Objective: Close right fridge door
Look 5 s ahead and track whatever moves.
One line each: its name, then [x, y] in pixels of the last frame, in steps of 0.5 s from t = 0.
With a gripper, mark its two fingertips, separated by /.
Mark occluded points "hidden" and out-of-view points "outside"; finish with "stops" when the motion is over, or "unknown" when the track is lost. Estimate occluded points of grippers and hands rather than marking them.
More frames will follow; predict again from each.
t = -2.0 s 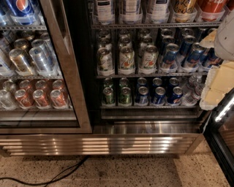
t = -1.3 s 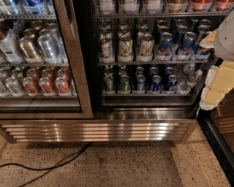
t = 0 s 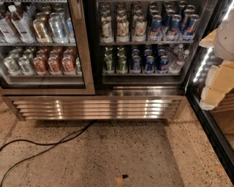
steel-framed glass fridge door: [216, 93] [194, 74] [161, 60] [121, 56] [93, 56] stops
gripper with yellow fingers: [205, 107]/[201, 44] [205, 107]/[201, 44] [205, 107]/[201, 44] [205, 107]/[200, 44] [204, 106]/[200, 43] [190, 82]/[194, 25] [182, 64]/[187, 13] [175, 58]/[181, 9] [163, 61]/[170, 20] [155, 66]/[161, 32] [152, 67]/[156, 38]

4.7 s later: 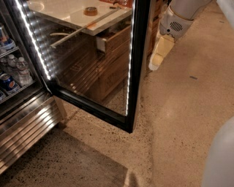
steel-framed glass fridge door: [93, 56] [93, 56] [93, 56] [93, 56] [93, 56] [90, 60] [107, 64] [139, 69] [131, 67] [121, 58] [151, 58]
gripper with yellow fingers: [152, 68]/[158, 35] [151, 67]/[156, 39] [151, 62]/[154, 45] [151, 57]/[153, 51] [151, 56]/[152, 52] [152, 56]/[153, 52] [152, 56]/[153, 52] [150, 56]/[152, 52] [151, 55]/[152, 52] [152, 56]/[153, 52] [152, 57]/[153, 54]

